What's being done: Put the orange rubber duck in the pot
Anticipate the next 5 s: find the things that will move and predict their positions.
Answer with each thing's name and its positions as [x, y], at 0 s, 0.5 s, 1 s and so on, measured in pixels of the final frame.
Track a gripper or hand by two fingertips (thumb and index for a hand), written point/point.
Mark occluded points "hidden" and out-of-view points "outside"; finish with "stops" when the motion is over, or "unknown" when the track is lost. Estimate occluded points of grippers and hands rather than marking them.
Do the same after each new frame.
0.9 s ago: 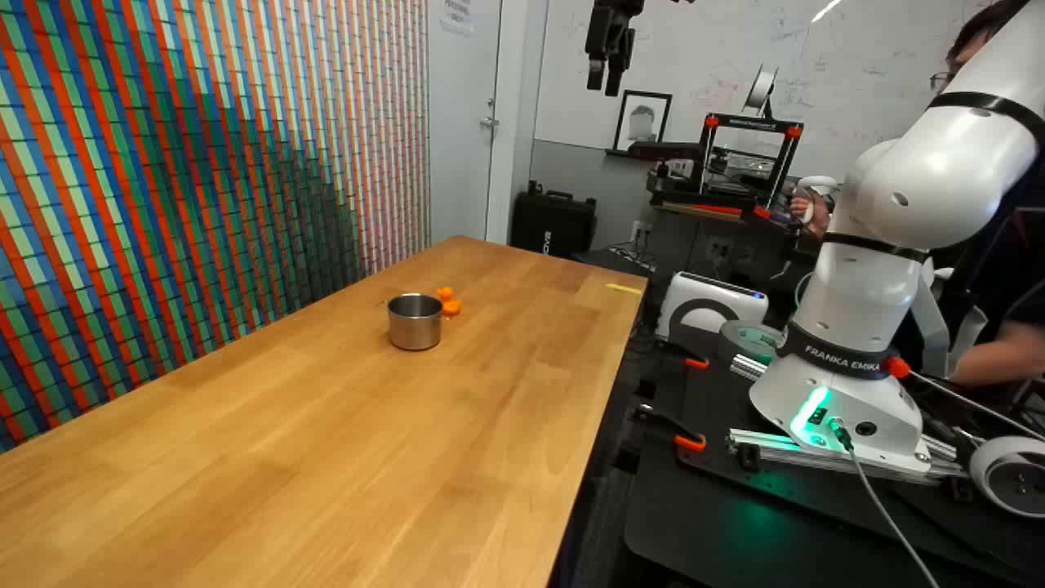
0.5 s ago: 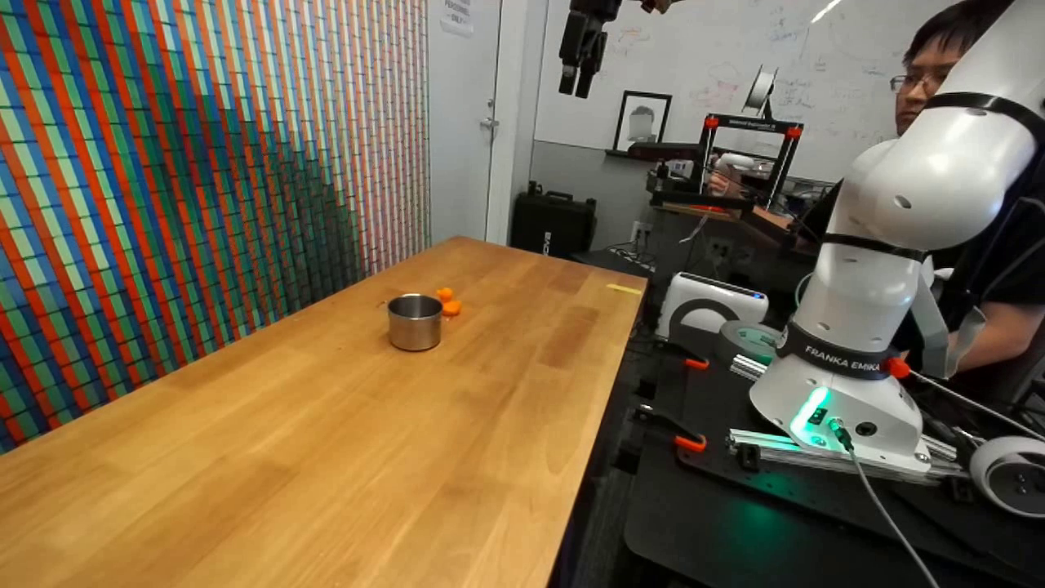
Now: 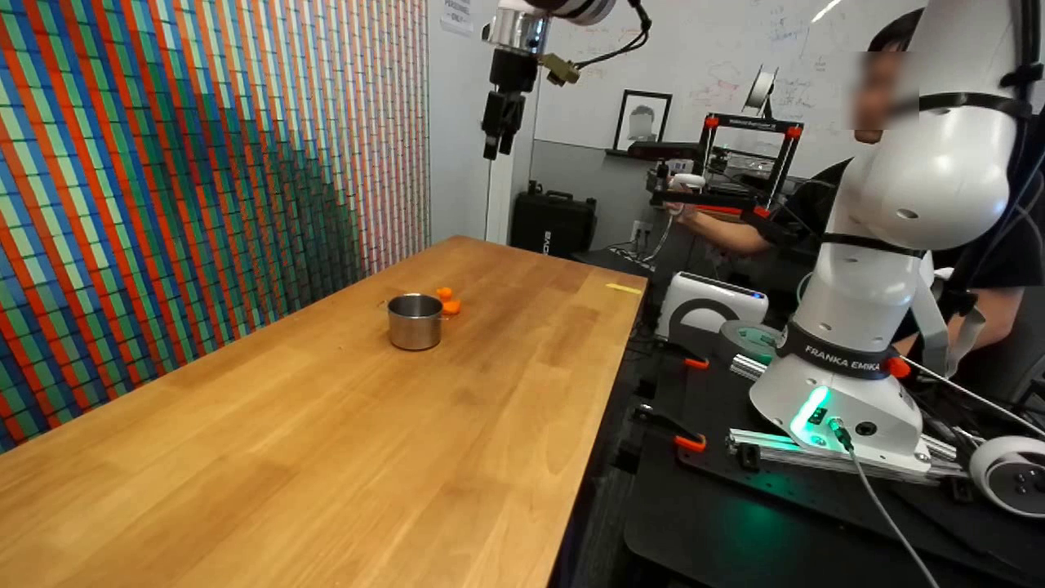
orange rubber duck: [447, 302] [447, 302] [447, 302] [447, 302] [447, 301] [443, 291] [439, 281] [431, 266] [421, 259] [420, 266] hidden
black robot gripper: [488, 158]/[505, 154] [459, 224]/[474, 215] [452, 272]/[465, 256] [447, 297]/[459, 279] [439, 311]/[452, 293] [437, 301]/[448, 286] [434, 292]/[444, 279] [426, 277]/[435, 266] [414, 271]/[426, 261] [414, 276]/[428, 265] [419, 267]/[438, 257]
operator's hand: [682, 196]/[666, 206] [660, 222]/[646, 232] [649, 243]/[636, 250] [641, 253]/[628, 261] [639, 259]/[625, 264] [648, 240]/[634, 246] [656, 222]/[642, 229] [664, 208]/[651, 219] [665, 215]/[651, 228] [663, 217]/[649, 230] [675, 203]/[660, 213]

